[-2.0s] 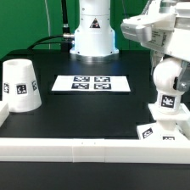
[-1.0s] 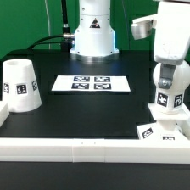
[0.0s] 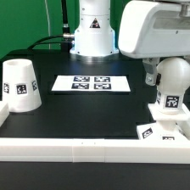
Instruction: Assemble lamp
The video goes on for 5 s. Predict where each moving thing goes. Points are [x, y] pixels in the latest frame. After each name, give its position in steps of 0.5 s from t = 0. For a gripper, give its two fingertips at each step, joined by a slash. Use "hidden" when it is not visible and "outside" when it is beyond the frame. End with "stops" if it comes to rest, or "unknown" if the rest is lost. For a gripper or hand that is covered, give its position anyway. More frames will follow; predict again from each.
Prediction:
gripper: [156, 84]/[181, 81] [151, 82]/[186, 82] [152, 80]/[188, 84] [155, 79]/[188, 85] [163, 78]/[188, 86] [159, 77]/outside [155, 80]/outside [154, 83]/outside [159, 85]/[188, 77] [165, 86]/[181, 77] [170, 88]/[170, 77]

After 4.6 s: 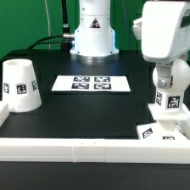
white lamp bulb: [171, 84] [171, 84] [170, 84] [170, 83] [166, 80] [159, 79] [152, 77] stops
white lamp base: [165, 128] [165, 128] [165, 128] [163, 127] [156, 124] [152, 122] [147, 121] stops
gripper: [166, 86]/[178, 77] [171, 88]/[169, 77] [170, 87]/[168, 78] [162, 85]/[175, 78] [152, 81]/[178, 77] [147, 79]/[178, 77] [140, 66]/[177, 64] [125, 44]/[161, 43] [88, 45]/[123, 43] [66, 52]/[101, 48] [33, 53]/[67, 49]

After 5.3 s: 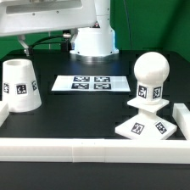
white lamp shade: [21, 87] [21, 87] [21, 87] [22, 85] [35, 80] [64, 70] [84, 53] [97, 39] [119, 48] [142, 57] [148, 67]
gripper: [32, 54]/[65, 50] [18, 58]/[50, 53] [16, 66]/[47, 61] [30, 68]/[36, 67] [38, 66]/[40, 66] [83, 46]/[85, 46] [95, 35]/[98, 35] [115, 8]/[117, 7] outside [170, 23]/[173, 23] [166, 52]/[169, 52]

